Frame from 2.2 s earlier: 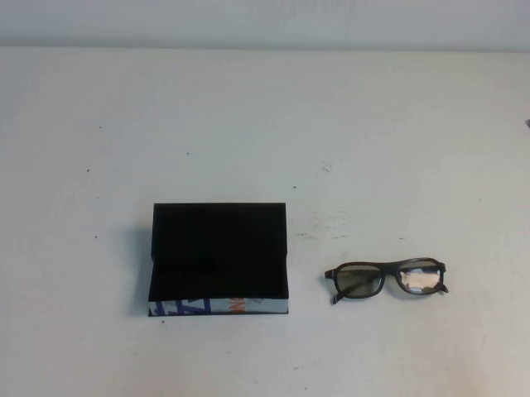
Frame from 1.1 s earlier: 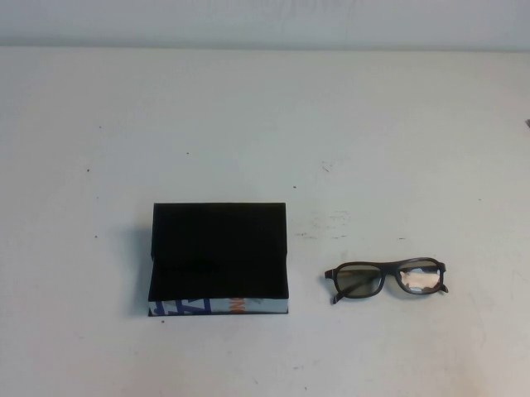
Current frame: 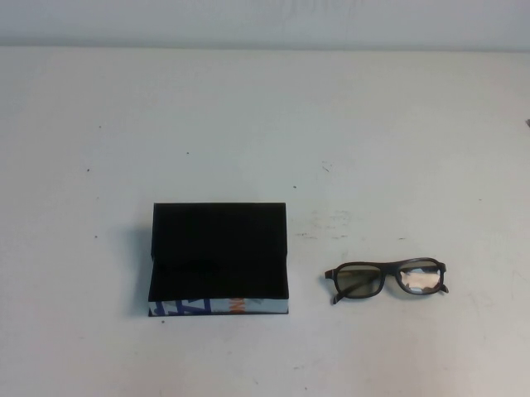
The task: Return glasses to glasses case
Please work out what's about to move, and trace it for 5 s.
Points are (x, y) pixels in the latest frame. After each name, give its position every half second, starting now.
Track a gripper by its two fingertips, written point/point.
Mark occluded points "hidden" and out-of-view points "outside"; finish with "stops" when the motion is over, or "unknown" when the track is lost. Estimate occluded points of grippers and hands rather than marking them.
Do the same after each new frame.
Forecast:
dark-framed glasses: (387, 280) (387, 280) (387, 280) (387, 280) (388, 281) (388, 284) (389, 287) (392, 286) (346, 280) (225, 282) (223, 290)
robot's right gripper: outside (524, 291)/(524, 291) (431, 291)/(431, 291) (412, 294)/(409, 270) (389, 291)/(385, 267) (393, 289)/(389, 268) (394, 291)/(391, 276) (400, 288)/(400, 286) (346, 265)/(346, 263) (230, 275)/(230, 273) (224, 282)/(224, 281)

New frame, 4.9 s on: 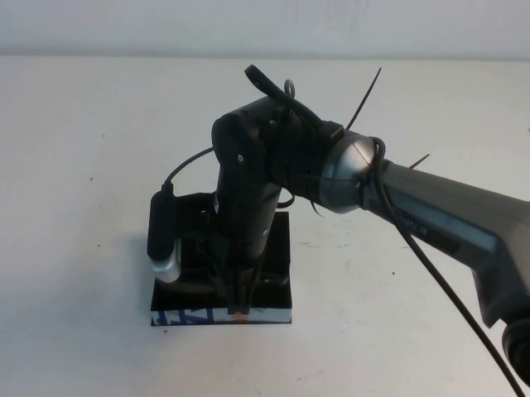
robot's left gripper: outside outside outside outside outside outside outside outside (145, 325)/(145, 325) (205, 335)/(205, 335) (209, 334)/(209, 334)
robot's right gripper: (224, 282)/(224, 280) (224, 284)/(224, 282) (227, 286)/(227, 284) (222, 280)/(221, 263) (274, 264)/(276, 251) (293, 236)/(293, 235) (280, 244)/(280, 244) (268, 233)/(268, 233) (271, 232)/(272, 231) (271, 196)/(271, 196) (244, 180)/(245, 180)

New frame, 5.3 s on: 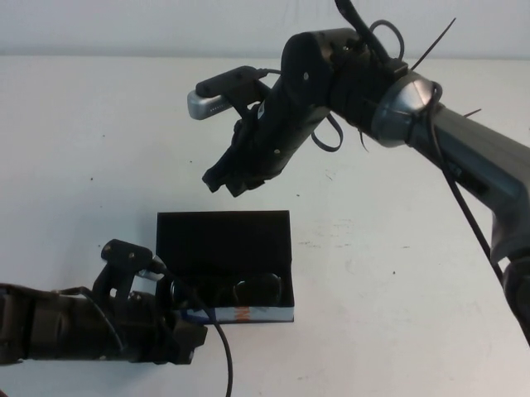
dark-framed glasses: (226, 290) (226, 290) (223, 297) (220, 296) (220, 296) (220, 296) (218, 298) (217, 296) hidden hidden hidden
black patterned glasses case: (224, 268) (224, 268) (221, 273) (219, 271) (219, 271) (218, 271) (217, 273) (213, 278) (210, 286) stops
robot's left gripper: (208, 329)/(208, 329) (208, 327)/(208, 327) (207, 328)/(207, 328) (205, 328)/(205, 328) (205, 328)/(205, 328) (204, 327)/(204, 327) (205, 328)/(205, 328) (204, 327)/(204, 327) (204, 327)/(204, 327) (201, 336)/(201, 336) (195, 307)/(195, 307)
robot's right gripper: (234, 183)/(234, 183) (232, 200)/(232, 200) (229, 206)/(229, 206) (215, 209)/(215, 209) (209, 217)/(209, 217) (232, 200)/(233, 200) (235, 216)/(236, 216) (208, 220)/(208, 220) (215, 277)/(215, 277) (237, 286)/(237, 286) (243, 241)/(243, 241)

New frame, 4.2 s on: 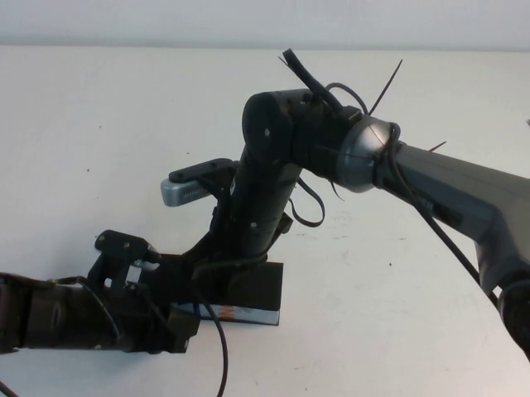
robot's left gripper: (204, 330)/(204, 330) (205, 331)/(205, 331) (163, 254)/(163, 254) outside outside outside outside outside outside outside outside
robot's right gripper: (222, 290)/(222, 290) (239, 281)/(239, 281) (255, 213)/(255, 213) (389, 287)/(389, 287) (486, 348)/(486, 348) (454, 328)/(454, 328) (487, 316)/(487, 316) outside outside stops

